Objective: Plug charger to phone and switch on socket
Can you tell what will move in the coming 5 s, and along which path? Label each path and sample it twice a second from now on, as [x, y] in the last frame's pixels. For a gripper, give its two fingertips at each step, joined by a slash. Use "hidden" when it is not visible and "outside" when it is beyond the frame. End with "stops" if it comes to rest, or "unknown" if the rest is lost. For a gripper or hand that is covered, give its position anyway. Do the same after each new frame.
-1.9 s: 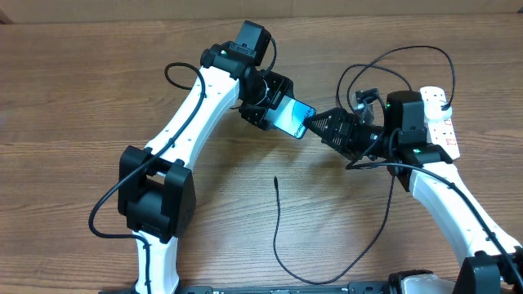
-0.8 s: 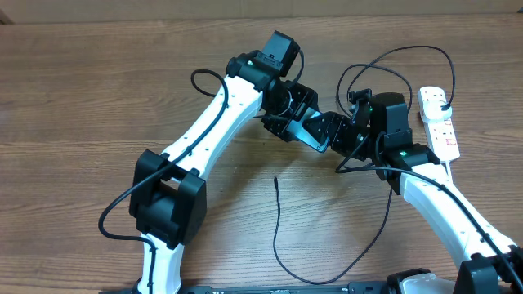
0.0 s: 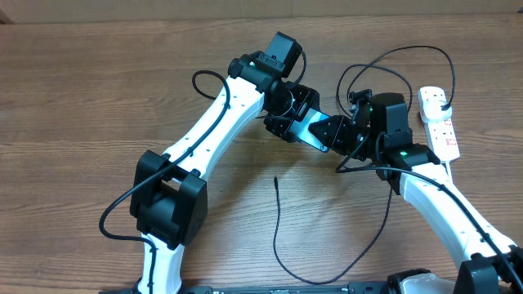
blue-screen smartphone: [308, 127] [310, 127] [313, 124] [315, 111] [311, 95] [307, 93] stops
robot's left gripper: [302, 137]/[317, 111] [302, 137]/[317, 111] [300, 142]/[320, 106] [285, 125]/[305, 87] [278, 112]/[298, 71] [277, 112]/[297, 70] [271, 109]/[291, 68] [280, 106]/[300, 68] [288, 105]/[302, 75] [293, 100]/[301, 82] [292, 99]/[300, 83]
robot's right gripper: [311, 128]/[315, 131] [313, 129]/[313, 129] [314, 129]/[314, 129] [324, 114]/[324, 114] [316, 97]/[316, 97] [309, 98]/[309, 98] stops

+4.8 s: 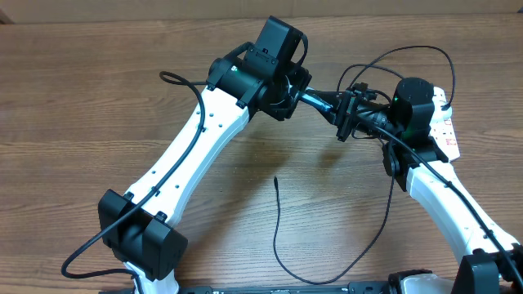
blue-screen smartphone: [306, 94] [306, 93] [307, 93] [307, 93] [306, 93] [303, 93] [290, 90] [244, 82] [213, 72] [206, 68] [205, 67]
robot's left gripper: [293, 101]/[302, 83] [295, 94]/[299, 86] [297, 91]/[299, 85] [297, 90]/[299, 85] [297, 90]/[298, 87] [296, 90]/[297, 89] [288, 88]/[288, 88] [237, 76]/[237, 76] [222, 64]/[222, 64] [217, 60]/[217, 60] [217, 59]/[217, 59]
robot's right gripper: [307, 97]/[307, 97] [306, 97]/[306, 97] [307, 96]/[307, 96] [308, 95]/[308, 96] [308, 94]/[307, 98] [308, 92]/[305, 102] [312, 76]/[301, 115] [310, 76]/[305, 111] [303, 97]/[311, 119] [290, 157]/[319, 170] [283, 190]/[318, 191]

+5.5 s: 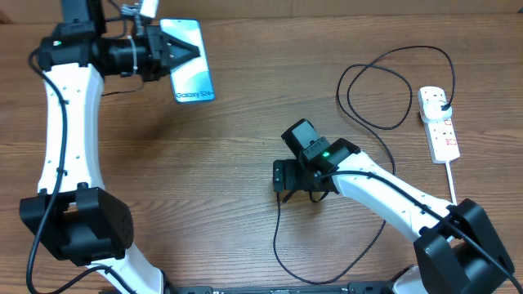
blue-screen smartphone: [187, 61] [177, 60] [173, 60] [173, 60] [173, 60] [173, 60] [173, 60] [173, 60] [172, 48] [169, 27] [166, 6]
black charger cable plug: [276, 182] [276, 182] [276, 182] [276, 182] [276, 182] [276, 182] [276, 182] [275, 181] [261, 159] [240, 124] [218, 89]
robot's left gripper: [197, 52]/[197, 52] [183, 50]/[183, 50] [183, 50]/[183, 50] [183, 51]/[183, 51] [183, 51]/[183, 51] [183, 51]/[183, 51] [183, 51]/[183, 51] [183, 51]/[183, 51] [184, 45]/[184, 45] [163, 18]/[163, 18] outside
robot's right gripper: [276, 182]/[311, 182] [270, 183]/[304, 183] [272, 182]/[300, 182] [263, 193]/[291, 190] [266, 191]/[285, 189] [268, 188]/[281, 187] [273, 190]/[280, 189] [274, 188]/[275, 188] [248, 164]/[248, 164] [223, 116]/[223, 116] [216, 94]/[216, 94]

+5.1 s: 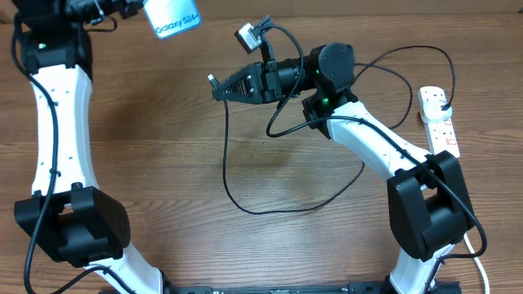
blue-screen smartphone: [166, 2] [183, 4] [201, 6] [207, 7] [209, 6] [214, 6] [214, 6] [213, 8] [209, 8] stops
black charger cable plug: [214, 82] [218, 68] [222, 54] stops
robot's right gripper: [216, 91]/[216, 91] [220, 66]/[219, 66] [225, 60]/[225, 60] stops

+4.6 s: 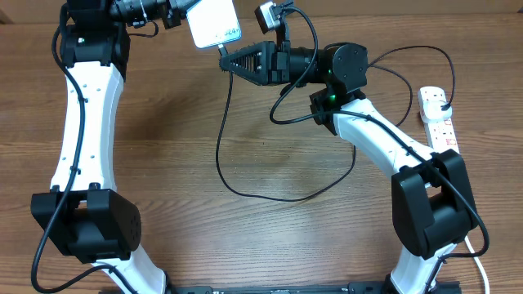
blue-screen smartphone: [208, 8] [209, 9] [209, 9] [199, 11] [181, 14] [190, 32] [250, 68] [283, 90] [287, 103] [291, 116] [290, 119]
black charger cable plug: [222, 51] [222, 52] [222, 53] [212, 55] [195, 57] [203, 78] [254, 112] [283, 128] [289, 137] [295, 147] [295, 149]
robot's left gripper: outside outside outside outside outside [191, 15]/[191, 14] [269, 64]/[269, 64] [308, 96]/[308, 96] [303, 105]/[304, 105] [297, 112]/[297, 112] [295, 113]/[295, 113]
robot's right gripper: [224, 61]/[224, 61] [224, 57]/[224, 57] [222, 57]/[222, 57] [229, 39]/[223, 49] [264, 29]/[266, 56] [308, 70]/[323, 97] [364, 60]/[383, 86] [366, 68]/[389, 91] stops

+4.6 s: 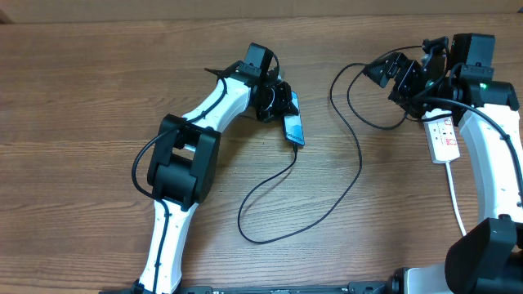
robot's left gripper: [296, 113]/[297, 113] [294, 114]/[295, 114] [290, 113]/[290, 112] [283, 113]/[290, 110] [279, 114]/[295, 108] [278, 115]/[295, 108] [280, 115]/[287, 112] [277, 115]/[293, 109] [272, 116]/[302, 103] [265, 118]/[297, 106] [215, 118]/[250, 110]

